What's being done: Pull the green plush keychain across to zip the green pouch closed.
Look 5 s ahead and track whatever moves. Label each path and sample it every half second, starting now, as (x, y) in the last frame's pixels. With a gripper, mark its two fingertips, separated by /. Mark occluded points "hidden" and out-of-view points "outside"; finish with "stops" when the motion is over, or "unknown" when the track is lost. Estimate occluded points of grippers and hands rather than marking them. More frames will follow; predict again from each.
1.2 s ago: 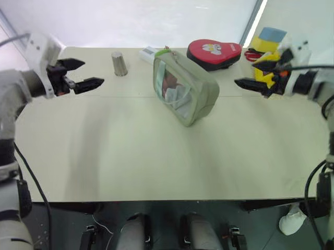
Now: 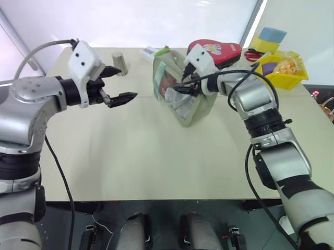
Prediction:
green pouch with clear window: (185, 87) (176, 90) (165, 114) (164, 121) stops
green plush keychain: (162, 53) (145, 59) (120, 98) (117, 108) (118, 109) (119, 110) (120, 95) (141, 101) (151, 103) (156, 102) (161, 99)
left gripper: (122, 71)/(138, 94) (104, 63)/(123, 86) (97, 65)/(116, 87) (101, 75)/(117, 95) (105, 86)/(119, 105) (110, 96)/(120, 112) (116, 86)/(118, 93) (127, 79)/(136, 99) (129, 87)/(138, 106) (125, 104)/(130, 113) (123, 111)/(127, 115)
right gripper: (181, 76)/(172, 87) (181, 77)/(179, 83) (174, 99)/(175, 113) (179, 109)/(179, 122) (188, 115)/(186, 124) (195, 119)/(192, 126) (194, 117)/(191, 124) (192, 116)/(190, 122) (192, 114)/(189, 122) (193, 111)/(190, 123) (191, 102)/(189, 116)

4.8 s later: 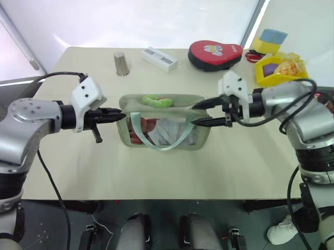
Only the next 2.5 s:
green pouch with clear window: (164, 121) (165, 122) (167, 122) (167, 121) (170, 122) (172, 122)
green plush keychain: (157, 102) (167, 95) (176, 88) (237, 84) (222, 121) (222, 124)
left gripper: (122, 111)/(126, 116) (123, 110)/(128, 115) (125, 110)/(129, 114) (125, 110)/(129, 115) (129, 110)/(133, 115) (130, 108)/(135, 118)
right gripper: (192, 107)/(191, 122) (190, 95)/(187, 107) (188, 83)/(183, 92) (244, 78)/(237, 84) (222, 115)/(219, 120) (220, 120)/(215, 127)

